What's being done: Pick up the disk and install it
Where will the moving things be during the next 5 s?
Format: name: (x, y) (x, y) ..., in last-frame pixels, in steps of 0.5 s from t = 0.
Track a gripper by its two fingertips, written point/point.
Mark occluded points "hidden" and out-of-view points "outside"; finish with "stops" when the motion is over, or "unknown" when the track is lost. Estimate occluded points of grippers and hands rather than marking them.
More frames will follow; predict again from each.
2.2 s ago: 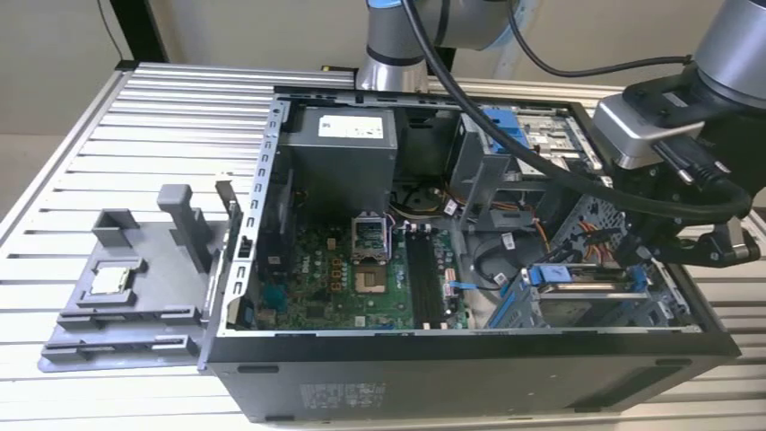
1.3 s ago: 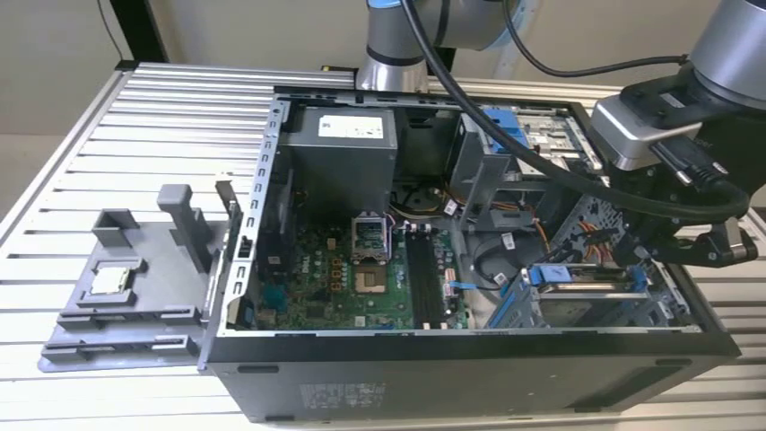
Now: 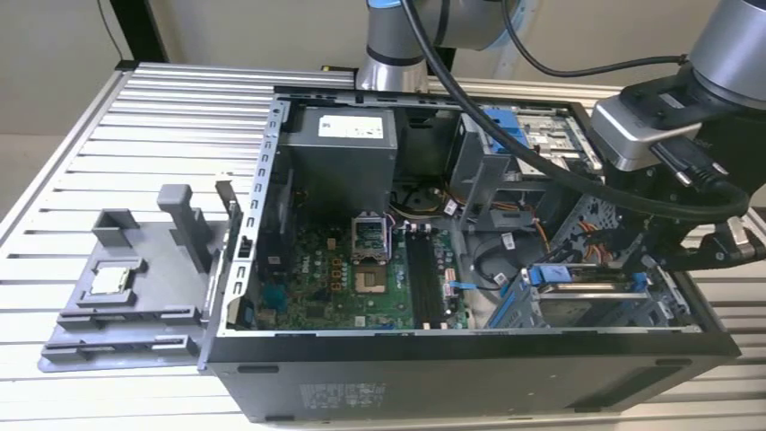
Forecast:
gripper: (609, 215)/(671, 289) (612, 213)/(678, 287) (608, 214)/(677, 286) (605, 216)/(675, 289) (600, 219)/(671, 293) (597, 222)/(668, 296) (593, 225)/(666, 299) (595, 224)/(672, 296) (596, 222)/(679, 291) (598, 221)/(686, 285) (599, 219)/(692, 278)

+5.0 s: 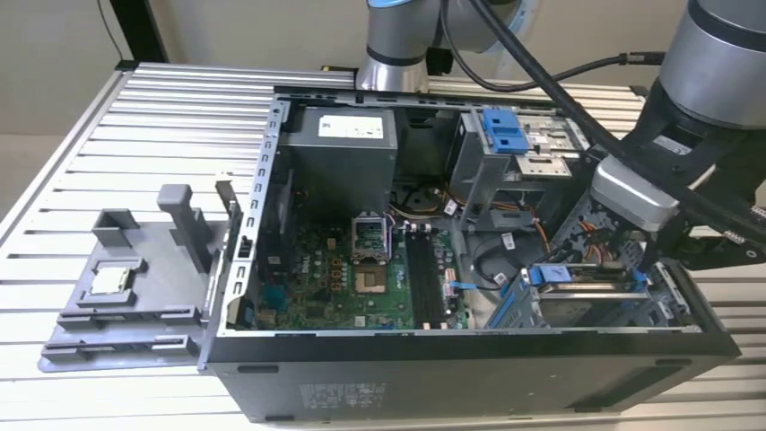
gripper: (599, 219)/(692, 278) (597, 218)/(692, 275) (597, 218)/(692, 275) (597, 218)/(692, 275) (597, 218)/(692, 274) (595, 218)/(691, 271) (592, 218)/(690, 267) (596, 225)/(697, 276) (603, 234)/(707, 287) stops

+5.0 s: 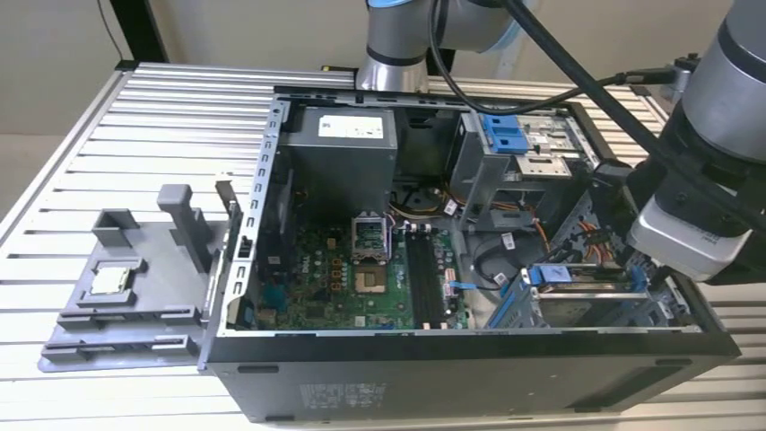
gripper: (604, 234)/(708, 287) (604, 234)/(707, 287) (604, 234)/(707, 286) (604, 233)/(708, 285) (605, 234)/(708, 285) (605, 234)/(708, 285) (607, 234)/(711, 285) (607, 234)/(710, 284) (606, 232)/(708, 281) (608, 229)/(710, 276) (603, 229)/(706, 271)

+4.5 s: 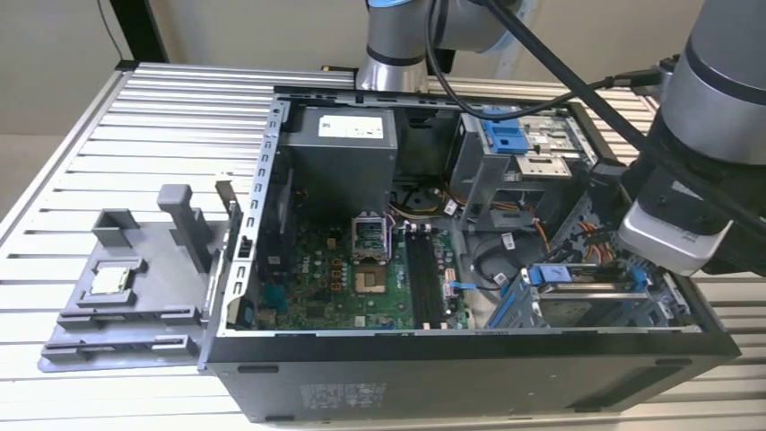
gripper: (608, 229)/(710, 276) (603, 229)/(706, 271) (601, 229)/(704, 269) (599, 229)/(703, 269) (599, 229)/(703, 269) (599, 230)/(702, 270) (640, 255)/(640, 255) (633, 256)/(633, 256) (628, 257)/(628, 257) stops

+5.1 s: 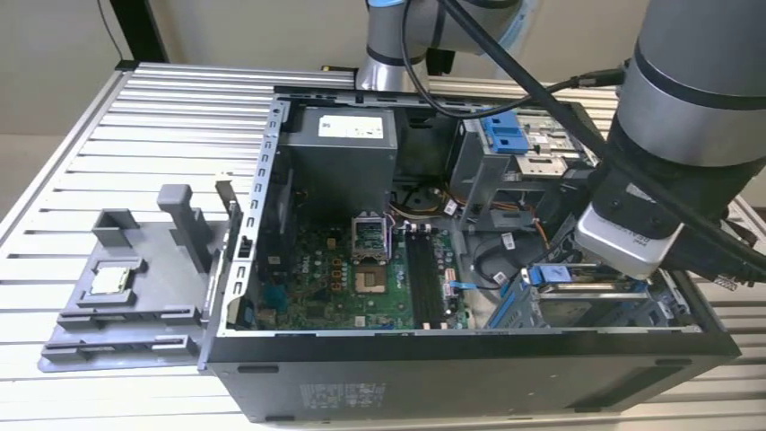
gripper: (624, 259)/(624, 259) (621, 259)/(621, 259) (617, 261)/(617, 261) (607, 262)/(607, 262) (598, 262)/(598, 262) (585, 263)/(585, 263) (583, 265)/(583, 265) (587, 267)/(587, 267) (590, 271)/(590, 271) (589, 275)/(589, 275) (577, 277)/(577, 277)

